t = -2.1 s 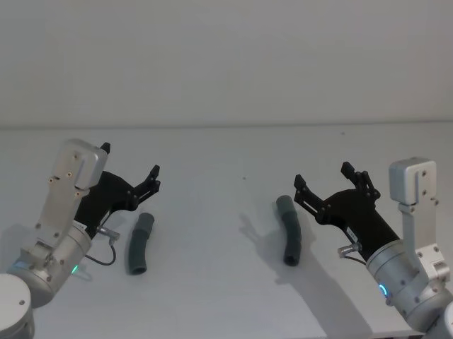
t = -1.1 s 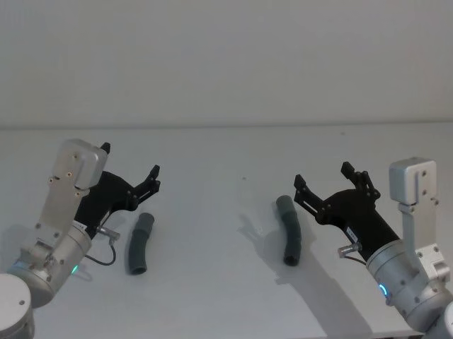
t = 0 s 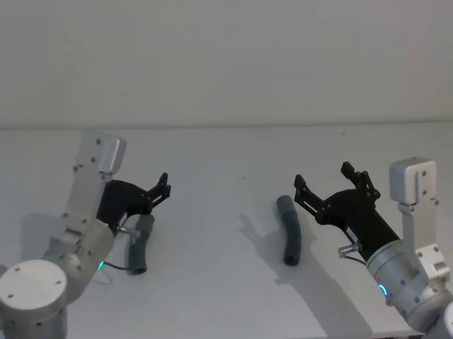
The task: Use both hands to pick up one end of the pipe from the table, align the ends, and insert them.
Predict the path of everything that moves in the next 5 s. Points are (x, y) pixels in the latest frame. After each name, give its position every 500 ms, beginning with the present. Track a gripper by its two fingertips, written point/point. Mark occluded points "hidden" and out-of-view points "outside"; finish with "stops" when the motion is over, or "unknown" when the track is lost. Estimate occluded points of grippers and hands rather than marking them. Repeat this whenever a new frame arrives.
grey corrugated pipe with white connector: (141, 238) (141, 238) (141, 238) (141, 238) (141, 238) (141, 240) (142, 241) (144, 240) (153, 223) (164, 196) (172, 185)
left gripper: (113, 158)/(166, 174) (112, 177)/(162, 190) (111, 196)/(159, 207) (115, 204)/(161, 213) (118, 212)/(163, 220) (124, 218)/(161, 224) (130, 223)/(158, 227) (137, 224)/(157, 228) (149, 205)/(170, 212) (164, 178)/(183, 188) (176, 167)/(192, 182)

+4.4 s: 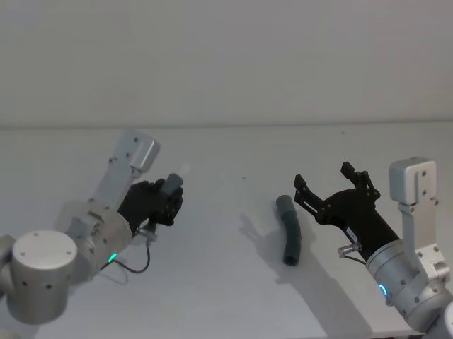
grey corrugated pipe with white connector: (162, 199) (171, 185) (173, 185) (171, 189) (162, 196) (153, 199) stops
left gripper: (161, 181)/(180, 190) (175, 167)/(192, 181) (183, 168)/(195, 185) (187, 173)/(192, 196) (180, 183)/(178, 208) (171, 187)/(168, 211) stops
right gripper: (298, 176)/(345, 163) (298, 176)/(345, 163) (298, 176)/(345, 163) (298, 176)/(345, 163) (298, 176)/(345, 163) (298, 176)/(345, 163) (298, 174)/(345, 162) (294, 170)/(342, 162) (284, 181)/(332, 176) (279, 196)/(326, 188) (275, 206)/(320, 195)

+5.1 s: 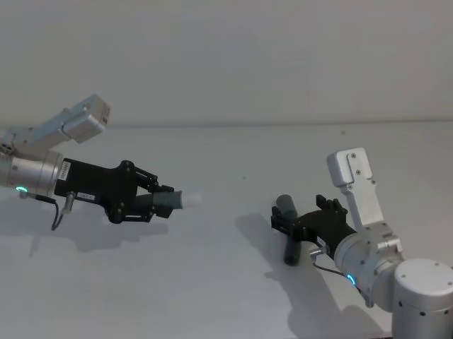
grey corrugated pipe with socket: (292, 230) (292, 230) (292, 230) (292, 229) (292, 227) (293, 225) (291, 216) (285, 197) (280, 187) (275, 185) (275, 193)
right gripper: (275, 208)/(319, 196) (273, 208)/(317, 198) (271, 210)/(315, 201) (271, 216)/(312, 208) (275, 217)/(306, 209) (280, 218)/(301, 209) (279, 211)/(295, 202) (271, 192)/(286, 182) (264, 184)/(276, 170) (260, 188)/(269, 169) (261, 198)/(265, 177)

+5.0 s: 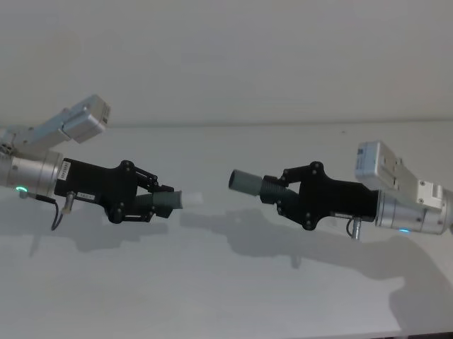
grey corrugated pipe with white connector: (154, 202) (154, 202) (154, 202) (154, 202) (154, 202) (155, 201) (157, 198) (162, 197) stops
grey corrugated pipe with socket: (275, 193) (278, 210) (279, 220) (279, 215) (278, 209) (270, 203) (267, 199) (267, 198) (266, 196) stops
left gripper: (173, 189)/(168, 213) (173, 189)/(168, 213) (173, 189)/(168, 213) (173, 189)/(168, 213) (173, 189)/(168, 213) (173, 188)/(169, 213) (176, 186)/(172, 210) (179, 185)/(176, 209) stops
right gripper: (261, 198)/(265, 177) (266, 218)/(265, 195) (268, 230)/(264, 208) (269, 224)/(265, 203) (267, 219)/(264, 198) (259, 212)/(257, 191) (256, 208)/(253, 188) (255, 206)/(252, 186) (254, 205)/(252, 185) stops

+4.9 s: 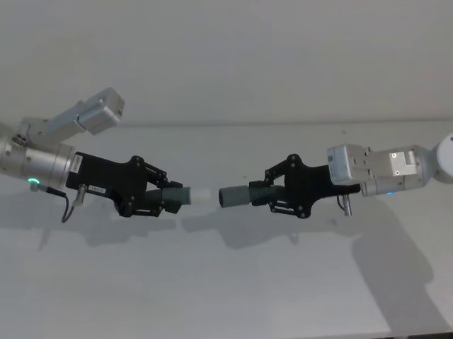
grey corrugated pipe with socket: (264, 194) (261, 193) (259, 192) (258, 191) (257, 191) (257, 190) (257, 190) (256, 191) (254, 193) (252, 193) (249, 193)
right gripper: (253, 203)/(250, 183) (250, 202)/(247, 182) (247, 201)/(245, 181) (246, 200)/(244, 180) (245, 200)/(243, 179) (245, 199)/(243, 179) (245, 199)/(243, 179) (244, 200)/(242, 180) (243, 202)/(240, 181) (240, 202)/(238, 182) (238, 202)/(236, 182)

